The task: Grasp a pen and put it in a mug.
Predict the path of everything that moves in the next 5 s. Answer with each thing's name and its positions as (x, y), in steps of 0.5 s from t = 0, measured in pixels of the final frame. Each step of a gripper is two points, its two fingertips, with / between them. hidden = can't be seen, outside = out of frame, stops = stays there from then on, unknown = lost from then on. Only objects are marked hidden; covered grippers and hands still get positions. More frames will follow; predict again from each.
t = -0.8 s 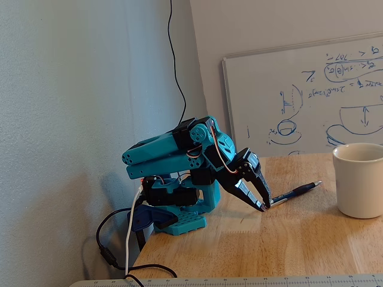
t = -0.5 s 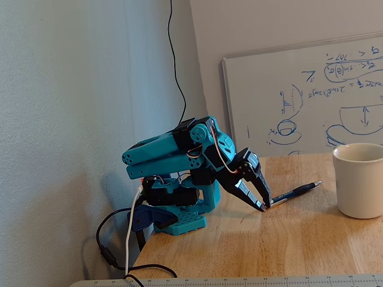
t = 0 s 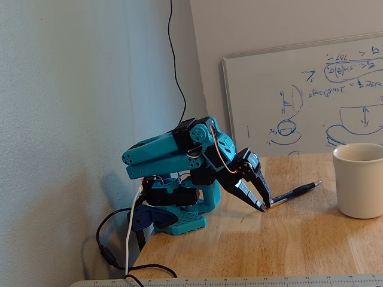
blue and black pen: (291, 195) (291, 195) (291, 195) (291, 195) (290, 194) (282, 195) (284, 178) (310, 132) (338, 96) (352, 121) (362, 148)
black robot gripper: (264, 211)/(269, 208) (267, 190)/(279, 188) (274, 183)/(286, 187) (285, 189)/(294, 199) (293, 194)/(297, 199) (287, 196)/(289, 198) (288, 177)/(290, 180) (313, 131)/(315, 133) (341, 94)/(343, 96) (354, 117)/(358, 122) (361, 123)/(367, 130)

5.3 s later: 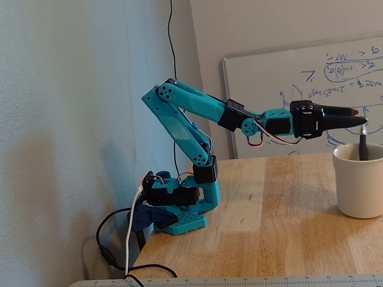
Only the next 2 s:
blue and black pen: (364, 166) (357, 167) stops
black robot gripper: (358, 112)/(367, 121) (333, 140)/(343, 134) (291, 181)/(302, 175) (274, 201)/(282, 195) (268, 206)/(275, 200)

